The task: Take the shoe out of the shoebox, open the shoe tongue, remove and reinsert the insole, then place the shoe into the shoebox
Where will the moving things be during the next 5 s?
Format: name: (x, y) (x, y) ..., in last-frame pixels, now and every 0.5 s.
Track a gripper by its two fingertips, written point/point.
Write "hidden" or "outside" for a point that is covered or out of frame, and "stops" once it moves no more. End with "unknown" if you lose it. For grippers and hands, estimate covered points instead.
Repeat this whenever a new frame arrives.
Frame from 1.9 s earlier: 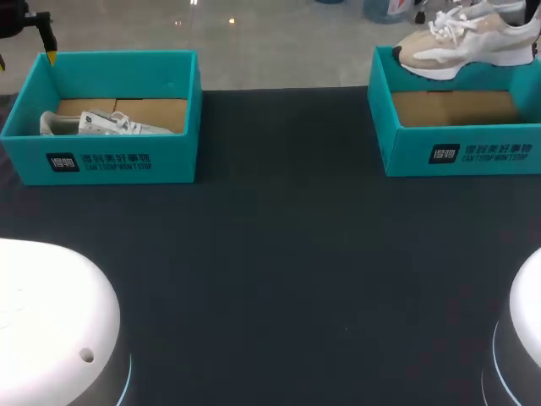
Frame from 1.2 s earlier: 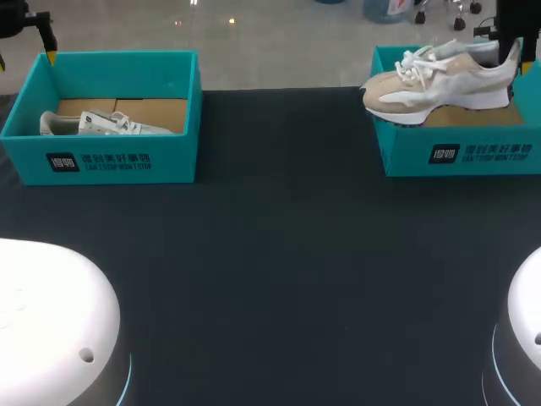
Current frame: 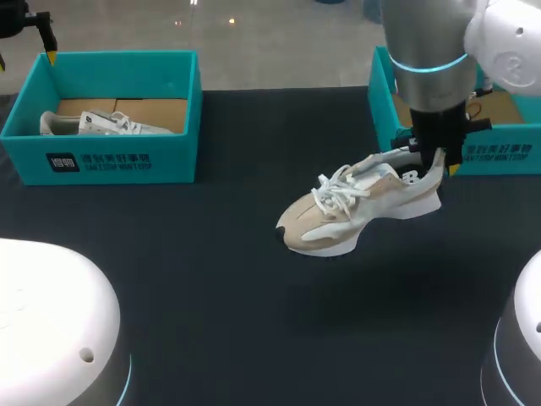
beige and white sneaker: (362, 203) (358, 208) (329, 220) (304, 248) (280, 276) stops
robot's right gripper: (439, 174)/(447, 173) (435, 177)/(444, 175) (409, 193)/(417, 192) (369, 213)/(377, 212) (354, 245)/(361, 244) (350, 253)/(357, 252) (337, 254)/(363, 251) (317, 241)/(360, 225) (328, 237)/(368, 213) (324, 247)/(356, 212) (348, 244)/(359, 201)

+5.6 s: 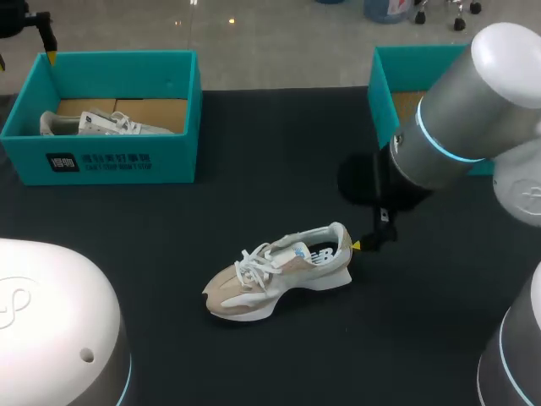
robot's right gripper: (358, 245)/(355, 200) (373, 240)/(371, 197) (383, 246)/(383, 204) (385, 246)/(385, 204) (395, 258)/(393, 217) (397, 259)/(394, 219) (398, 263)/(394, 223) (397, 264)/(394, 224) (393, 267)/(388, 227) (375, 267)/(366, 227) (362, 264)/(350, 227)

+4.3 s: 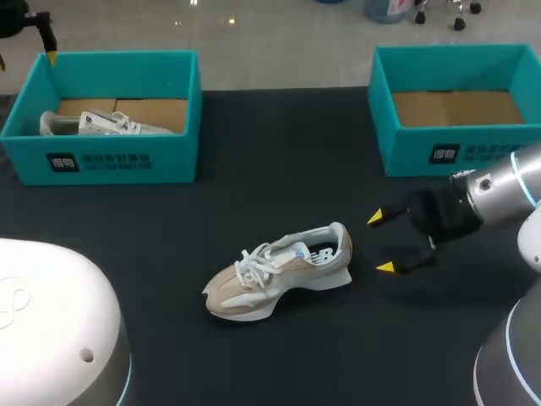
beige and white sneaker: (278, 274) (278, 274) (278, 274) (278, 274) (278, 274) (279, 272) (285, 272) (299, 274) (308, 276) stops
robot's right gripper: (380, 268)/(372, 228) (367, 264)/(357, 226) (352, 265)/(341, 229) (343, 274)/(331, 239) (336, 278)/(324, 243) (333, 278)/(322, 247) (342, 279)/(335, 247) (362, 288)/(358, 254) (365, 297)/(365, 263) stops

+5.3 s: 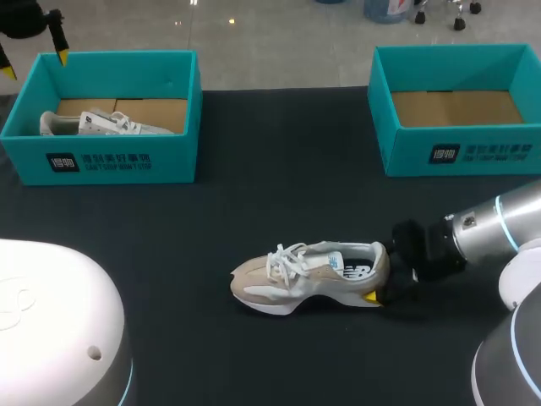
robot's left gripper: (59, 64)/(15, 77) (80, 68)/(49, 92) (90, 72)/(73, 101) (105, 87)/(112, 114) (109, 90)/(133, 113) (112, 97)/(141, 117) (146, 123)/(184, 139) (188, 148)/(231, 158) (208, 161)/(251, 170) (212, 164)/(256, 173) (238, 195)/(280, 208)

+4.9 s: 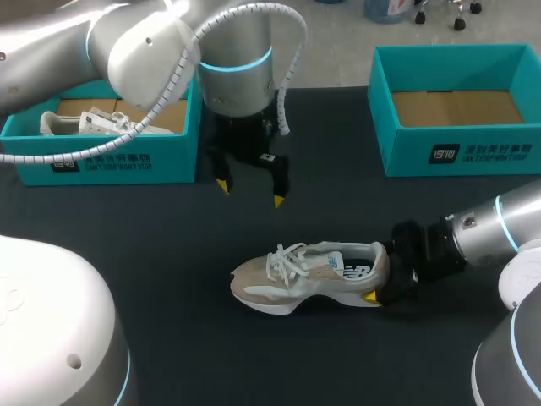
robot's left gripper: (230, 189)/(273, 200) (266, 209)/(307, 225) (298, 214)/(336, 234) (316, 230)/(354, 249) (316, 243)/(355, 260) (309, 251)/(350, 267) (296, 256)/(338, 270) (290, 251)/(332, 264) (277, 245)/(321, 256) (278, 244)/(309, 250) (292, 247)/(294, 248)

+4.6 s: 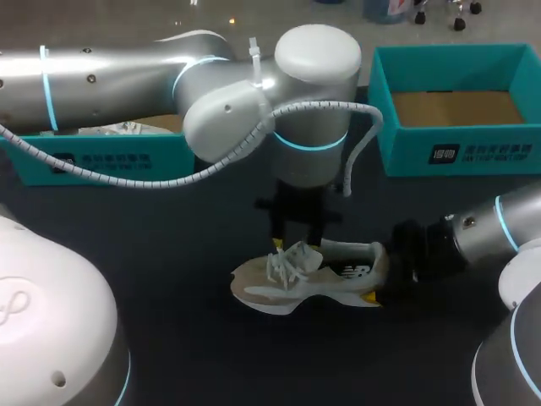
robot's left gripper: (281, 246)/(306, 251) (290, 245)/(292, 245) (269, 245)/(271, 245) (246, 262)/(248, 262) (255, 271)/(257, 271) (247, 259)/(280, 261) (242, 240)/(286, 243) (250, 210)/(289, 219) (264, 194)/(290, 217) (285, 189)/(291, 220) (321, 207)/(322, 217)

